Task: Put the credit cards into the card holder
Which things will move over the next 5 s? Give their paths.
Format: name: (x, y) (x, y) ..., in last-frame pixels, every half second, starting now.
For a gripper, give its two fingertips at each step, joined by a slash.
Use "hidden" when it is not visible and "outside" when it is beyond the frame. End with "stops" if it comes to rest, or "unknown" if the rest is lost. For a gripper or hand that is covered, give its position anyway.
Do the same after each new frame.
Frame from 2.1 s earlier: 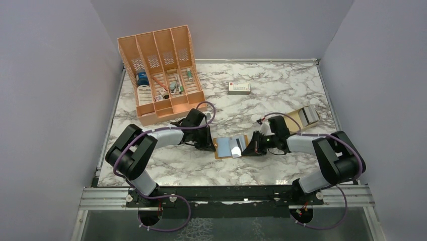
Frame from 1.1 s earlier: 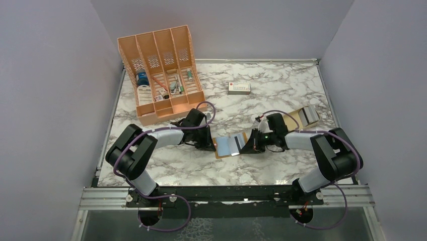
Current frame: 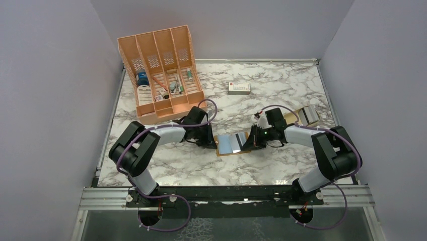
robot's right gripper: (242, 149)/(243, 149) (240, 147)/(241, 147) (240, 149)/(240, 149) (236, 150)/(236, 150) (238, 143)/(241, 144) (238, 143)/(240, 144) (232, 147)/(233, 147) (231, 144)/(233, 145) (229, 140)/(232, 141) stops

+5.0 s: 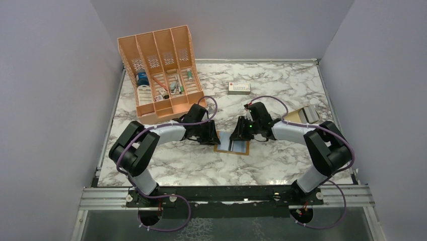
robot's left gripper: (215, 143)/(220, 143) (216, 143)/(221, 142) (214, 142)/(222, 141) (216, 142)/(222, 141) (217, 144)/(221, 143) (214, 142)/(222, 140) (206, 135)/(221, 136) (198, 134)/(214, 138) (195, 134)/(212, 138) stops
robot's right gripper: (230, 138)/(234, 139) (227, 137)/(230, 138) (231, 138)/(236, 139) (231, 139)/(236, 141) (229, 139)/(232, 140) (233, 136)/(238, 136) (259, 112)/(267, 112) (298, 114)/(307, 114) (304, 117)/(313, 116) (306, 117)/(314, 116) (307, 117)/(314, 116)

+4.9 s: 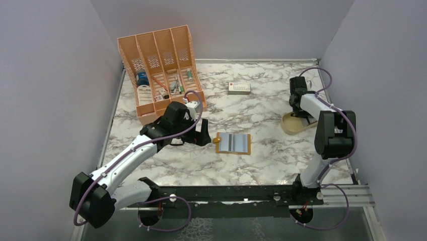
grey credit card with black stripe: (305, 118) (305, 118) (306, 118) (308, 116) (287, 110) (244, 129) (232, 130) (228, 132) (228, 135) (228, 138) (228, 142)
robot's left gripper: (194, 135)/(210, 140) (194, 135)/(210, 140) (194, 135)/(210, 140) (194, 135)/(210, 140) (201, 136)/(215, 140) (219, 133)/(225, 131) (224, 130)/(228, 127) (228, 129)/(228, 129) (223, 135)/(223, 135) (227, 138)/(227, 138) (228, 139)/(228, 139)
robot's right gripper: (307, 117)/(314, 116) (308, 115)/(314, 115) (308, 115)/(313, 115) (307, 112)/(307, 112) (292, 108)/(293, 109) (249, 129)/(249, 130) (237, 131)/(237, 131) (233, 133)/(234, 133) (239, 132)/(243, 133) (245, 140)/(250, 140) (245, 142)/(248, 142)

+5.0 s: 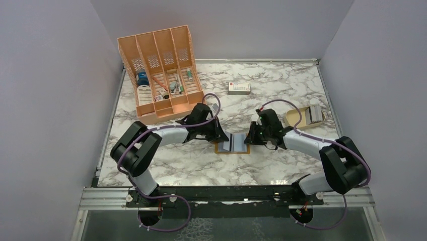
robot's left gripper: (228, 139)/(228, 139) (230, 140)/(230, 139) (229, 140)/(229, 140) (229, 139)/(229, 139) (230, 139)/(230, 139) (225, 139)/(232, 137) (223, 140)/(231, 138) (225, 140)/(234, 138) (229, 140)/(237, 139) (231, 142)/(238, 140) (231, 144)/(235, 143)

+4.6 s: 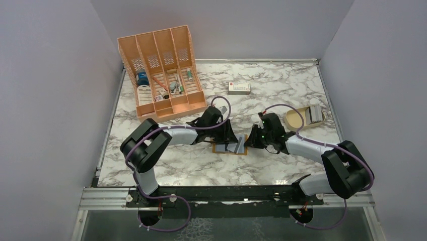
robot's left gripper: (232, 142)/(237, 141) (231, 144)/(235, 143) (230, 144)/(231, 144) (230, 141)/(230, 141) (227, 139)/(227, 139) stops

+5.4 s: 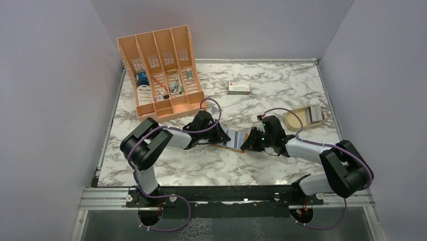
orange card holder with clear sleeves: (230, 140) (225, 139) (220, 138) (218, 138) (218, 138) (218, 138) (219, 138) (221, 140) (224, 141) stops
silver credit card with black stripe: (222, 138) (218, 138) (213, 136) (211, 136) (211, 136) (211, 136) (211, 136) (213, 138) (216, 140) stops
grey credit card with black stripe: (233, 139) (229, 140) (224, 139) (222, 138) (222, 138) (222, 138) (225, 140) (228, 141) (231, 142) stops
robot's left gripper: (229, 139)/(229, 139) (225, 139)/(232, 137) (217, 137)/(226, 135) (211, 132)/(222, 131) (214, 134)/(225, 133) (217, 134)/(228, 134) (223, 135)/(232, 135) (227, 139)/(236, 138) (211, 131)/(223, 130) (201, 138)/(214, 139) (203, 138)/(214, 139)
robot's right gripper: (241, 147)/(243, 148) (243, 146)/(245, 147) (243, 142)/(244, 143) (242, 142)/(244, 143) (237, 141)/(238, 142) (234, 142)/(235, 142) (233, 141)/(235, 142) (240, 140)/(243, 141) (241, 139)/(248, 140) (237, 139)/(243, 141) (237, 141)/(243, 142)

